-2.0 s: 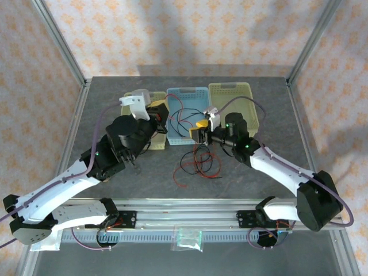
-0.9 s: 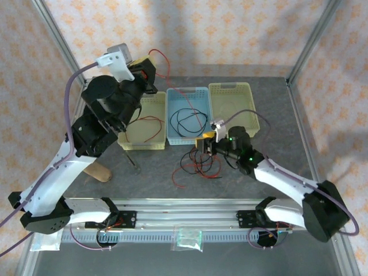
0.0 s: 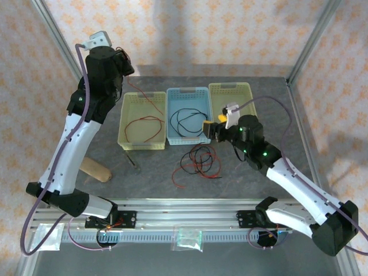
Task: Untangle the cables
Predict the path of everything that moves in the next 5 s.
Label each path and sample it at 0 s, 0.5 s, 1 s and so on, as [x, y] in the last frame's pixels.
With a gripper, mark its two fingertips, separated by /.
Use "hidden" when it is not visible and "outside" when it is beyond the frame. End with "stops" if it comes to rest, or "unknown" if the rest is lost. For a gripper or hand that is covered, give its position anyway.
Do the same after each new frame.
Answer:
red cable: [138, 86] [137, 103] [143, 118] [144, 126] [144, 128] stops
robot's left gripper: [116, 53]/[116, 53] [125, 65]/[125, 65] [135, 93]/[135, 93] [142, 113]/[142, 113] [142, 116]/[148, 114] [135, 114]/[154, 108] [153, 111]/[173, 108] [181, 151]/[191, 151] [183, 162]/[189, 161] stops
robot's right gripper: [205, 122]/[219, 117] [205, 121]/[219, 116] [206, 120]/[221, 116] [207, 122]/[222, 118] [211, 127]/[228, 128] [213, 125]/[233, 130] [219, 138]/[232, 142] [215, 158]/[224, 160] [201, 160]/[207, 162] [199, 155]/[204, 157] [201, 156]/[203, 157]

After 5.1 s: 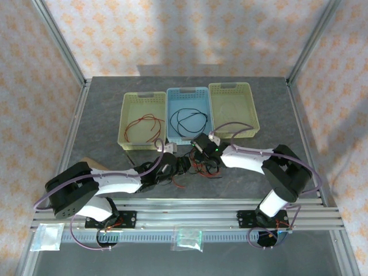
red cable: [204, 162] [204, 159] [203, 156] [204, 151] [209, 141] [216, 117] [225, 117] [227, 117] [218, 118] [209, 119] [200, 117]
robot's left gripper: [185, 161]/[190, 160] [188, 159]/[193, 158] [192, 157]/[198, 156] [199, 154]/[205, 152] [198, 156]/[205, 155] [198, 158]/[205, 156] [196, 144]/[203, 143] [184, 121]/[195, 122] [195, 118]/[204, 122] [200, 121]/[204, 123] [203, 120]/[203, 120]
robot's right gripper: [201, 156]/[202, 157] [202, 149]/[202, 149] [207, 144]/[207, 144] [204, 139]/[204, 139] [204, 124]/[204, 124] [214, 108]/[214, 108] [224, 107]/[224, 107] [216, 104]/[216, 104] [204, 105]/[204, 105] [200, 106]/[200, 106] [200, 106]/[200, 106]

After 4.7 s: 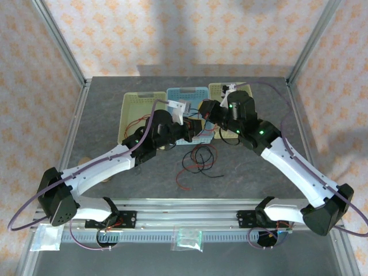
red cable: [206, 120] [196, 116] [182, 111] [151, 104] [147, 116] [146, 124] [144, 128] stops
robot's left gripper: [202, 121]/[203, 121] [202, 120]/[202, 120] [183, 108]/[183, 108] [153, 99]/[153, 99] [150, 106]/[150, 106] [143, 120]/[147, 119] [137, 121]/[155, 116] [159, 126]/[178, 126] [182, 152]/[192, 153] [193, 162]/[197, 162] [194, 166]/[195, 166]
robot's right gripper: [200, 106]/[200, 106] [200, 105]/[201, 106] [212, 103]/[226, 107] [205, 117]/[225, 118] [201, 121]/[220, 121] [203, 122]/[222, 123] [209, 123]/[228, 126] [213, 132]/[227, 135] [212, 149]/[224, 152] [216, 160]/[222, 161] [213, 158]/[216, 159]

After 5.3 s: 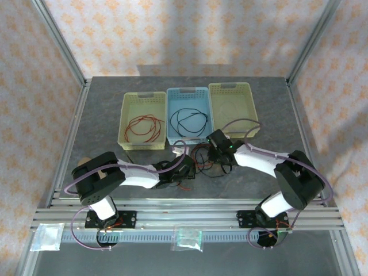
black cable: [197, 159] [197, 159] [199, 158] [201, 152] [203, 145] [205, 137] [209, 128] [213, 120] [220, 111] [237, 101] [227, 97]
robot's left gripper: [194, 167]/[194, 167] [195, 168]/[195, 168] [195, 167]/[196, 167] [189, 162]/[196, 162] [179, 144]/[193, 144] [186, 135]/[201, 136] [189, 134]/[204, 134] [189, 139]/[203, 139] [189, 140]/[203, 139] [190, 143]/[203, 142] [191, 140]/[205, 139]
robot's right gripper: [213, 157]/[216, 157] [212, 157]/[215, 158] [214, 157]/[215, 158] [219, 147]/[219, 147] [223, 133]/[223, 133] [219, 129]/[219, 129] [220, 117]/[220, 117] [224, 107]/[224, 107] [231, 99]/[231, 99] [258, 87]/[258, 87] [251, 83]/[251, 83]

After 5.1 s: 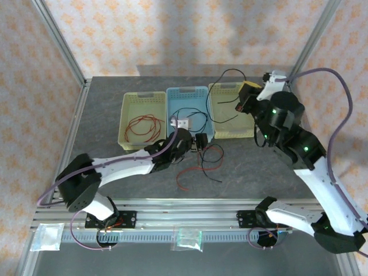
black cable: [225, 97] [213, 92] [199, 96] [190, 104] [187, 117] [188, 119] stops
robot's left gripper: [189, 136]/[204, 135] [168, 136]/[184, 134] [154, 134]/[169, 130] [153, 136]/[168, 130] [153, 130]/[170, 123] [154, 134]/[172, 128] [168, 144]/[184, 142] [192, 156]/[204, 157] [204, 159]/[213, 161] [204, 162]/[212, 163] [202, 164]/[210, 165]
robot's right gripper: [245, 83]/[245, 83] [227, 79]/[227, 79] [209, 79]/[209, 79] [194, 89]/[194, 89] [192, 105]/[192, 105] [192, 112]/[194, 113] [193, 105]/[200, 105] [223, 133]/[228, 134] [231, 148]/[235, 150] [224, 149]/[228, 151] [221, 152]/[225, 153]

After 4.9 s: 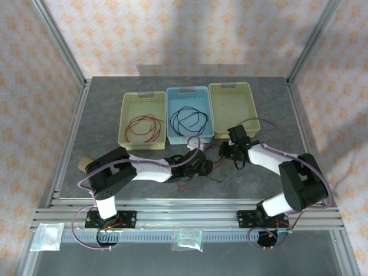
black cable: [210, 160] [210, 159] [210, 158] [217, 144] [225, 128] [231, 109] [224, 104] [210, 110] [194, 110] [187, 113] [187, 119]
robot's left gripper: [202, 164]/[210, 165] [202, 164]/[210, 165] [202, 164]/[210, 165] [202, 164]/[210, 165] [201, 165]/[209, 166] [201, 165]/[209, 165] [200, 161]/[208, 162] [187, 145]/[196, 145] [162, 137]/[171, 135] [151, 134]/[160, 131] [147, 131]/[156, 128]
robot's right gripper: [222, 152]/[226, 153] [220, 152]/[223, 152] [221, 150]/[221, 150] [231, 139]/[231, 139] [240, 117]/[240, 117] [250, 98]/[250, 98] [252, 95]/[252, 95] [229, 100]/[229, 100] [208, 97]/[208, 97] [195, 97]/[195, 97] [192, 109]/[192, 109]

